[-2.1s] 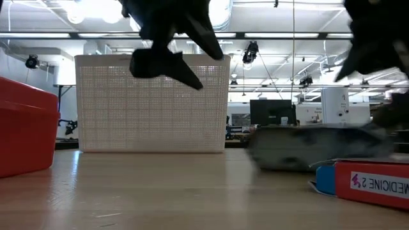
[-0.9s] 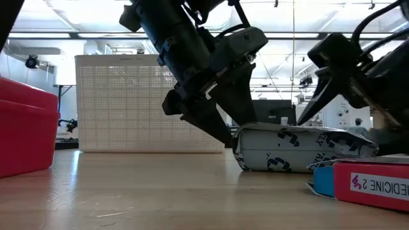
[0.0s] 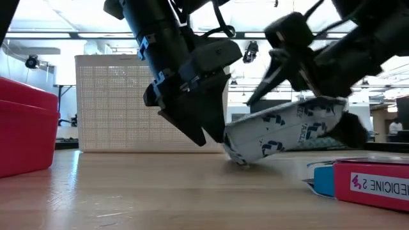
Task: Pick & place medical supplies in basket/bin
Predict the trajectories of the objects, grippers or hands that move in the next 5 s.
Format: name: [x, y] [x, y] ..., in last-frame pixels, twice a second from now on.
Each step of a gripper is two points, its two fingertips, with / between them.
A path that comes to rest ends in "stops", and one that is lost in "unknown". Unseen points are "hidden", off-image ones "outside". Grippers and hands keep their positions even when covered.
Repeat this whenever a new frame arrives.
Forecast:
white packet with dark print: [284, 131] [276, 133] hidden [201, 48] hidden hidden hidden hidden hidden hidden hidden
red cardboard medicine box: [374, 183] [374, 183] [374, 183] [374, 183] [374, 183] [374, 183] [369, 184] [362, 184] [341, 186] [321, 188] [305, 190]
robot's left gripper: [205, 137]/[223, 134] [194, 125]/[210, 126] [155, 76]/[174, 72] [147, 82]/[165, 80] [134, 92]/[152, 85] [195, 80]/[206, 43] [254, 82]/[271, 20] [259, 93]/[281, 38] [200, 162]/[220, 128] [198, 170]/[226, 136] [203, 187]/[231, 160]
robot's right gripper: [249, 106]/[275, 142] [251, 112]/[265, 133] outside [201, 31]/[209, 41] [198, 23]/[211, 35] [293, 6]/[294, 29] outside outside [363, 70]/[358, 132] [356, 106]/[370, 170] [288, 60]/[305, 138]

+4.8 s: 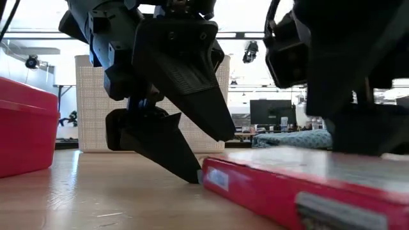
red cardboard medicine box: [313, 188] [293, 193] [273, 197] [265, 199] [277, 200] [286, 201] [288, 195] [288, 186] [296, 150] [307, 136] [316, 125]
robot's left gripper: [203, 186]/[231, 157] [203, 187]/[231, 161] [161, 139]/[175, 116] [77, 158]/[86, 104] [142, 214]/[164, 174] [159, 215]/[179, 184] [206, 193]/[226, 164] [225, 180]/[246, 151] [224, 171]/[244, 138] [223, 169]/[243, 134] [223, 168]/[244, 133]
robot's right gripper: [317, 111]/[336, 173] [287, 95]/[306, 166] [294, 136]/[310, 191] [269, 152]/[284, 186] [287, 147]/[299, 186] [382, 146]/[385, 204] [335, 136]/[346, 201] [342, 74]/[335, 166] outside/[296, 92] [239, 25]/[253, 97] [268, 63]/[280, 123]

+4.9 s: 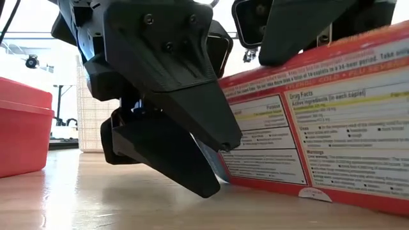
red cardboard medicine box: [316, 125] [315, 126] [308, 124] [265, 75] [206, 13] [193, 24] hidden hidden hidden hidden hidden
robot's left gripper: [223, 168]/[243, 133] [225, 167]/[245, 133] [232, 156]/[254, 118] [190, 78]/[201, 51] outside outside [60, 26]/[63, 15] [24, 73]/[16, 66] outside outside outside
robot's right gripper: [267, 63]/[279, 122] [278, 76]/[286, 123] [285, 75]/[285, 76] [266, 28]/[266, 28] outside [192, 20]/[192, 20] [166, 37]/[174, 47] outside/[179, 10] outside outside/[184, 9] outside/[182, 0]

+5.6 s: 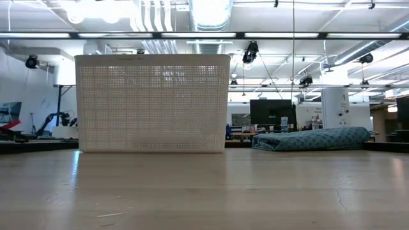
robot's left gripper: outside [148, 39]/[148, 39] [143, 74]/[149, 71] outside outside outside [113, 29]/[102, 10] [107, 54]/[97, 39] [104, 73]/[95, 59] [88, 26]/[73, 8] [90, 34]/[76, 17]
robot's right gripper: outside outside outside outside outside outside outside/[297, 8] [315, 6]/[306, 26] [311, 19]/[305, 37] [311, 22]/[304, 39] outside/[328, 11]

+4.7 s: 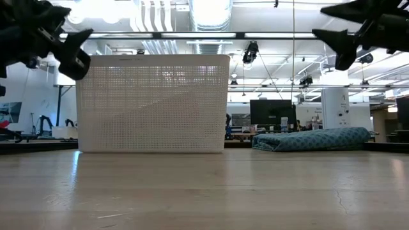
robot's left gripper: [88, 26]/[73, 9] [88, 32]/[74, 15] [87, 47]/[74, 30] [90, 68]/[78, 53] [88, 90]/[79, 76] [85, 106]/[76, 93] [84, 111]/[75, 98] stops
robot's right gripper: [318, 15]/[310, 32] outside/[333, 1] outside/[332, 4] outside/[329, 6] stops

